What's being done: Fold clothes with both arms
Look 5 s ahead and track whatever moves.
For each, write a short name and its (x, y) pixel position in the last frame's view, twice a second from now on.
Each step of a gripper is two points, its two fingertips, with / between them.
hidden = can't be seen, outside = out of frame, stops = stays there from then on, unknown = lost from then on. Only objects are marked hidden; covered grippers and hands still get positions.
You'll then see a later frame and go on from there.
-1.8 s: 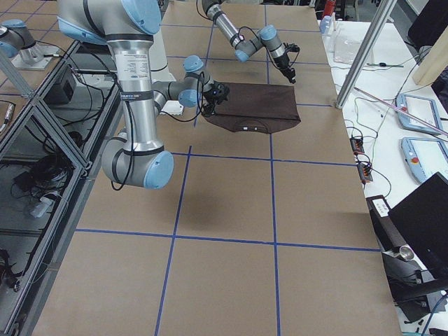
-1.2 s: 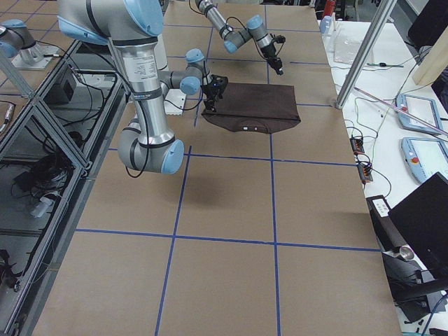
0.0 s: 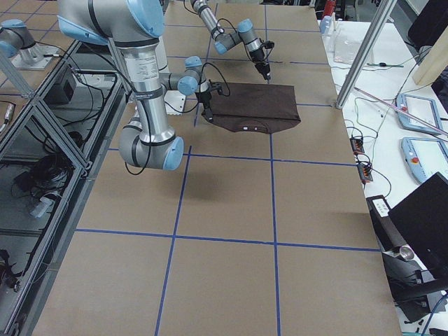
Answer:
robot's right gripper: (210, 114)/(212, 123) (209, 125)/(211, 134) (213, 108)/(208, 119) (215, 104)/(205, 115) (214, 111)/(207, 119) (214, 114)/(206, 122) (213, 115)/(206, 122) (213, 115)/(206, 123) (213, 115)/(206, 121) (210, 117)/(209, 119) (209, 116)/(209, 116)

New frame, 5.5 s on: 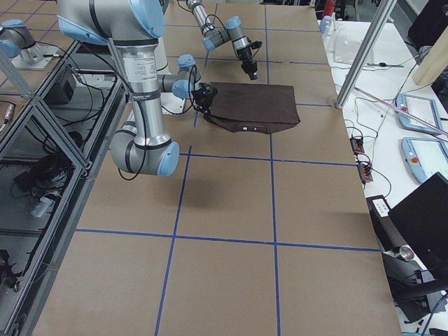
robot's left gripper: (252, 80)/(255, 80) (228, 76)/(231, 76) (217, 79)/(220, 79) (212, 81)/(215, 82) (210, 83)/(213, 83) (210, 84)/(212, 84) (211, 81)/(211, 81) (207, 73)/(207, 73) (210, 66)/(210, 66) (232, 62)/(232, 62) (254, 70)/(254, 70)
robot's right gripper: (209, 114)/(209, 114) (209, 114)/(209, 114) (209, 114)/(209, 114) (209, 114)/(209, 114) (209, 114)/(209, 114) (209, 113)/(209, 114) (209, 112)/(209, 113) (206, 105)/(205, 105) (213, 97)/(213, 97) (237, 93)/(236, 93) (256, 99)/(255, 99)

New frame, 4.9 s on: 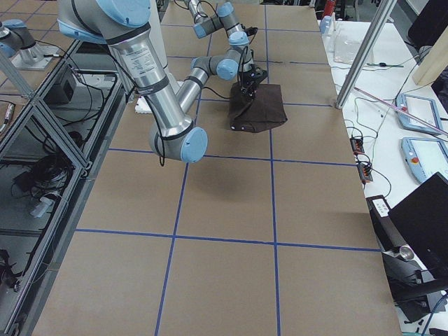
dark brown T-shirt: (255, 105) (266, 108) stops
robot's left gripper: (251, 69)/(251, 69) (281, 72)/(283, 72) (283, 62)/(290, 62) (273, 53)/(275, 56) (273, 11)/(270, 16) outside outside outside outside stops
robot's right gripper: (253, 98)/(253, 98) (290, 113)/(290, 114) (309, 112)/(302, 123) (307, 131)/(303, 147) (314, 166)/(317, 187) (296, 197)/(302, 221) (274, 198)/(278, 222) (261, 197)/(265, 221) (251, 202)/(254, 226) (249, 204)/(251, 228) (243, 208)/(245, 232)

